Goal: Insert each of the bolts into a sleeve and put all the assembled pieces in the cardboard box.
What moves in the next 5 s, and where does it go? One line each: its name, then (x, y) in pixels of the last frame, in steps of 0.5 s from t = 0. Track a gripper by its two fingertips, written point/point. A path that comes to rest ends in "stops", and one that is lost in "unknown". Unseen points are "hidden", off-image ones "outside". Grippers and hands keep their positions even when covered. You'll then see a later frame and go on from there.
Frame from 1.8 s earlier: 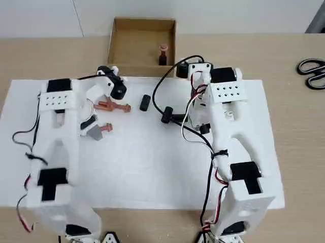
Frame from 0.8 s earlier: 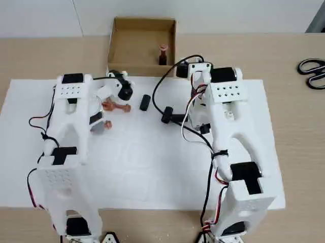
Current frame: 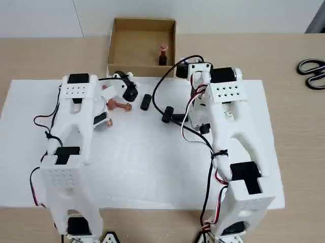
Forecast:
copper-colored bolt: (97, 128) (96, 128) (96, 128) (96, 128) (97, 130) (99, 130) (107, 131) hidden (70, 86) (70, 98) (97, 94)
left gripper: (97, 123)/(100, 129) (100, 121)/(103, 127) (102, 119)/(106, 127) (103, 117)/(109, 127) (104, 120)/(112, 130) (105, 125)/(113, 133) (106, 125)/(110, 130) (97, 111)/(103, 116) (66, 90)/(74, 92) (65, 100)/(76, 98) (93, 96)/(104, 93)
right gripper: (193, 111)/(194, 119) (193, 111)/(194, 119) (193, 111)/(194, 119) (193, 111)/(194, 119) (193, 111)/(194, 119) (193, 111)/(194, 119) (193, 111)/(194, 119) (193, 110)/(195, 117) (191, 105)/(197, 110) (192, 118)/(203, 114) (182, 124)/(193, 119)

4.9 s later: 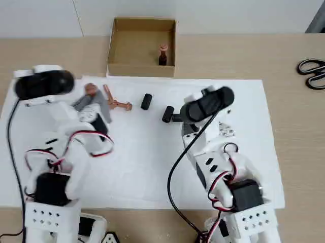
copper-colored bolt: (91, 94) (121, 96) (144, 104) (149, 109) (149, 113) (148, 117) (149, 117) (149, 116) (149, 115) stops
left gripper: (87, 96)/(97, 93) (117, 97)/(128, 94) (140, 105)/(150, 104) (145, 110)/(155, 109) (145, 114)/(155, 113) (144, 118)/(154, 118) (145, 118)/(155, 118) (145, 117)/(155, 117) (145, 116)/(155, 116) stops
right gripper: (187, 120)/(198, 115) (164, 140)/(174, 134) (155, 148)/(165, 141) stops

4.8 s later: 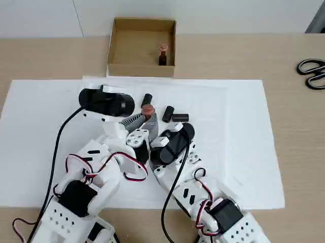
copper-colored bolt: (148, 113) (148, 113) (148, 114) (148, 115) (148, 118) (148, 120) (148, 124) (149, 128) (151, 136) (150, 140) hidden
left gripper: (144, 115)/(154, 114) (144, 115)/(154, 114) (144, 115)/(154, 114) (144, 116)/(154, 116) (144, 119)/(154, 118) (144, 121)/(154, 121) (144, 125)/(154, 125) (145, 129)/(155, 129) (146, 137)/(156, 138) (146, 140)/(156, 143) (143, 141)/(159, 150)

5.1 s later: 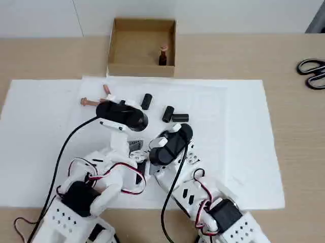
black sleeve: hidden hidden hidden (160, 53) (152, 47) (144, 50) (143, 57) (144, 60) (144, 60) hidden hidden
left gripper: (143, 141)/(160, 152) (129, 140)/(151, 147) (103, 136)/(129, 134) (90, 140)/(116, 138) (85, 141)/(111, 140) stops
right gripper: (153, 149)/(163, 142) (155, 148)/(164, 141) (161, 133)/(170, 127) (156, 78)/(167, 73) (146, 49)/(157, 46) (139, 51)/(150, 49) (138, 57)/(149, 55) (138, 59)/(151, 57) (136, 51)/(154, 47) (138, 35)/(158, 31) (161, 40)/(178, 37)

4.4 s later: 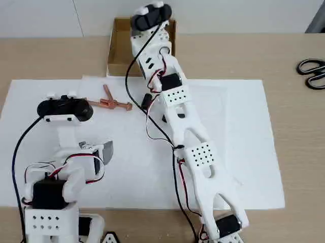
right gripper: (134, 34)/(154, 30) (156, 39)/(174, 35) (178, 43)/(195, 41) (196, 49)/(211, 48) (196, 60)/(212, 59) (197, 72)/(213, 71) (173, 91)/(183, 99) (171, 103)/(180, 112) (171, 110)/(180, 120) (171, 113)/(179, 124) (173, 115)/(179, 123)

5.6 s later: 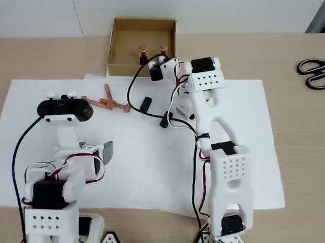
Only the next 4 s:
left gripper: (85, 142)/(112, 141) (85, 142)/(112, 141) (85, 142)/(112, 141) (77, 137)/(104, 134) (58, 124)/(85, 120) (74, 93)/(98, 92) (97, 89)/(117, 90) (99, 88)/(116, 88) (100, 87)/(115, 86)
right gripper: (181, 107)/(186, 115) (183, 114)/(186, 123) (185, 118)/(187, 126) (189, 110)/(190, 118) (194, 101)/(195, 109) (196, 109)/(197, 117) stops

